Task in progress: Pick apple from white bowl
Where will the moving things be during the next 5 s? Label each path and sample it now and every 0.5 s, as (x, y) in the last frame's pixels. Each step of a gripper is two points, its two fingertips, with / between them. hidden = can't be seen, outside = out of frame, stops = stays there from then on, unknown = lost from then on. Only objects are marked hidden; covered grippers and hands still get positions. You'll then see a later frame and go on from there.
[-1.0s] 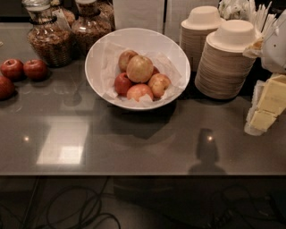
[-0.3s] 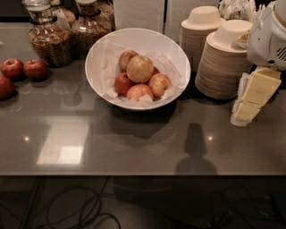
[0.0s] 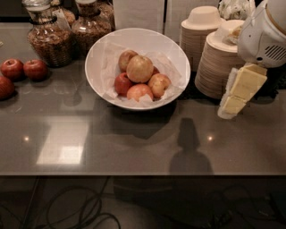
robot gripper: (225, 116)/(225, 40) (188, 97)/(190, 29) (170, 86)/(174, 22) (161, 89)/(167, 28) (142, 88)/(153, 37) (130, 85)/(142, 40) (125, 88)/(137, 42) (122, 92)/(135, 43) (127, 95)/(140, 48) (126, 92)/(137, 52) (126, 88)/(135, 54)

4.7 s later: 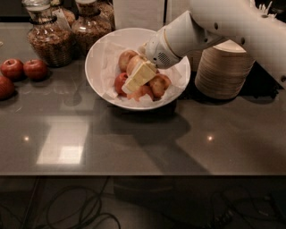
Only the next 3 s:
yellow-red apple: (140, 69) (140, 69) (140, 70) (139, 70) (139, 70) (133, 59) (129, 38)
robot gripper: (126, 91)/(136, 53) (126, 86)/(135, 55) (127, 82)/(133, 58) (127, 79)/(132, 59) (126, 78)/(132, 59) (121, 66)/(127, 46) (118, 45)/(125, 23)

